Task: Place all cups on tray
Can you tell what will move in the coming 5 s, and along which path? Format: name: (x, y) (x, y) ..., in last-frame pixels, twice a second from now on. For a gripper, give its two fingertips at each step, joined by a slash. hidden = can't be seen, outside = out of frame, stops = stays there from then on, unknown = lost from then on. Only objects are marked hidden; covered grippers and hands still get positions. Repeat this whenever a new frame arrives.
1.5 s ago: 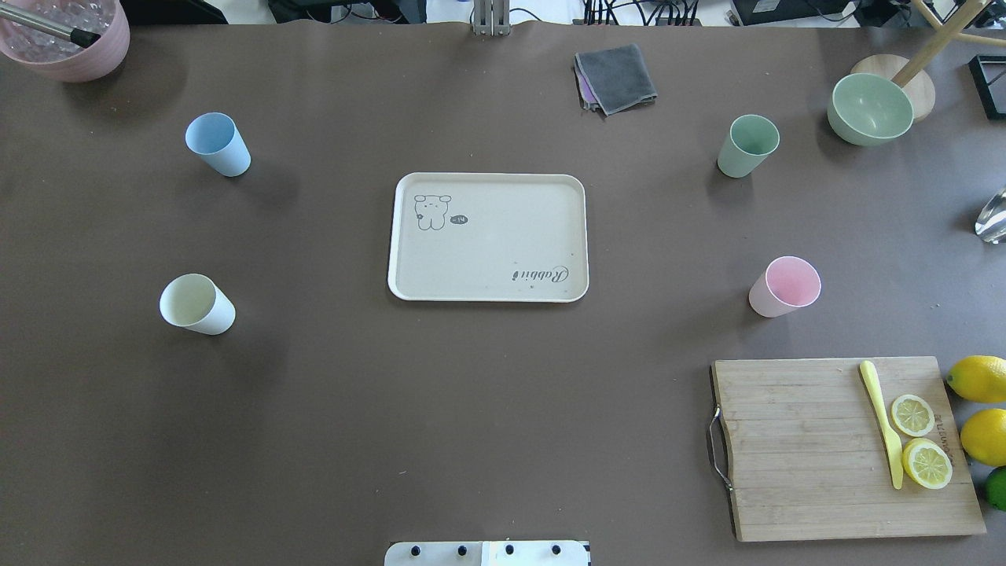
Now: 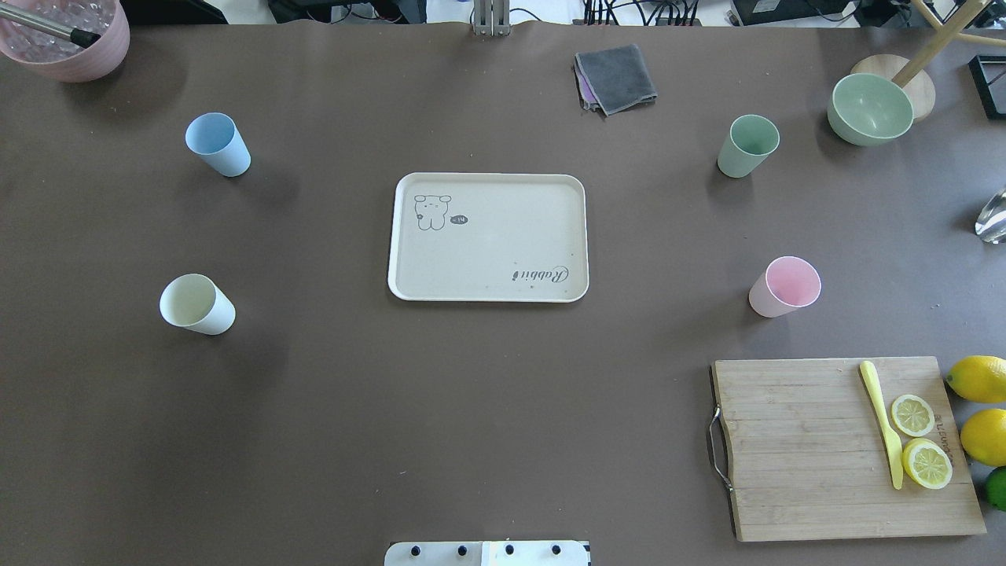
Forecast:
pink cup: (784, 286) (784, 286) (784, 286) (784, 286) (784, 286) (779, 284) (762, 278) (694, 249) (622, 240) (586, 249) (561, 256)
cream cup: (196, 303) (196, 303) (196, 303) (196, 303) (196, 303) (196, 303) (196, 303) (196, 303) (201, 301) (223, 289) (241, 280)
robot's left gripper: outside outside outside outside outside/(19, 245) outside/(27, 248) (18, 278)/(69, 278) (84, 294)/(132, 296) (144, 289)/(187, 291) (175, 291)/(194, 292) (247, 260)/(249, 260)
robot's right gripper: outside outside (946, 244)/(990, 231) (855, 274)/(901, 267) (805, 279)/(850, 272) (792, 278)/(829, 273) (794, 282)/(796, 282) (722, 249)/(724, 250) (629, 242)/(630, 242) (591, 258)/(593, 258) (579, 257)/(581, 257)

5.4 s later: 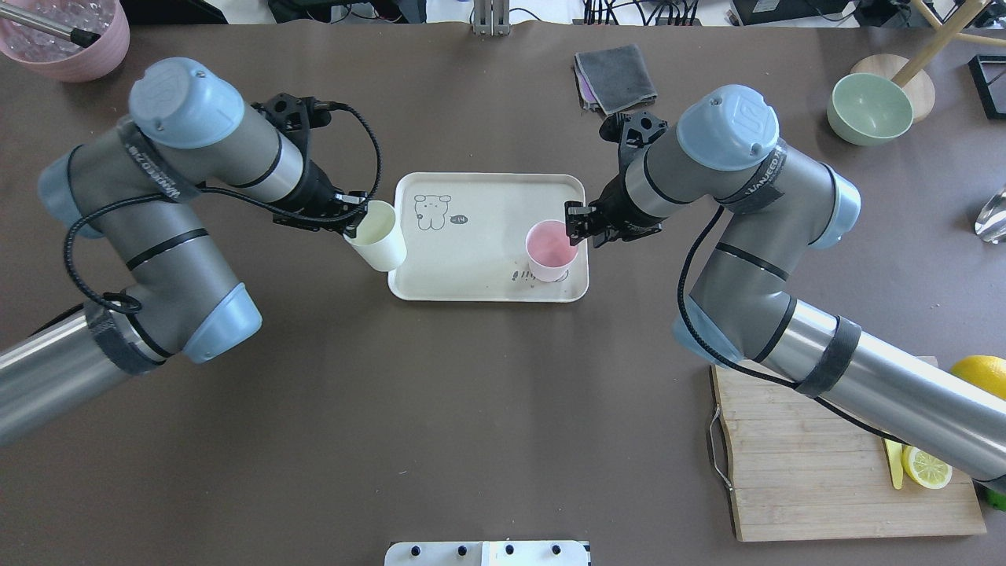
cream cup: (376, 236) (410, 254) stops
green cup: hidden hidden (748, 145) (748, 145) (748, 145) (748, 145) (726, 140) (627, 161) (553, 191) stops
blue cup: hidden (219, 143) (219, 143) (219, 143) (219, 143) (219, 143) (219, 143) (219, 143) (219, 143) (269, 137) (386, 159)
robot's left gripper: (356, 234)/(358, 233) (393, 244)/(395, 244) (332, 210)/(382, 206) (262, 164)/(320, 163) (224, 146)/(283, 148) (132, 124)/(192, 135) (127, 125)/(184, 134) (149, 126)/(198, 133) (184, 145)/(213, 149) (247, 133)/(249, 133) (361, 163)/(363, 163)
robot's right gripper: (575, 238)/(595, 240) (654, 183)/(706, 187) (735, 150)/(787, 153) (758, 132)/(810, 138) (752, 137)/(801, 145) (751, 150)/(780, 154) (709, 141)/(711, 141) (608, 167)/(609, 167) (574, 199)/(576, 199) (567, 174)/(602, 184) (604, 151)/(657, 165)

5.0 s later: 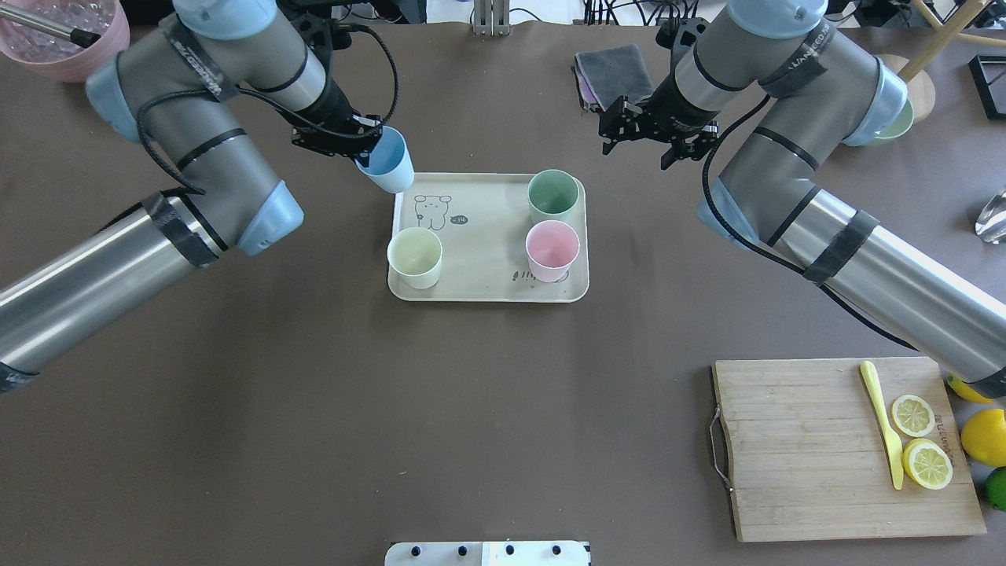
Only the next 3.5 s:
blue cup: (385, 159) (420, 182) (429, 197) stops
robot's left gripper: (359, 162)/(361, 162) (404, 195)/(407, 195) (243, 135)/(298, 134) (48, 109)/(109, 123) outside outside outside outside
robot's right gripper: (603, 151)/(656, 165) (631, 157)/(683, 168) (699, 134)/(751, 145) (874, 123)/(923, 128) outside outside outside outside

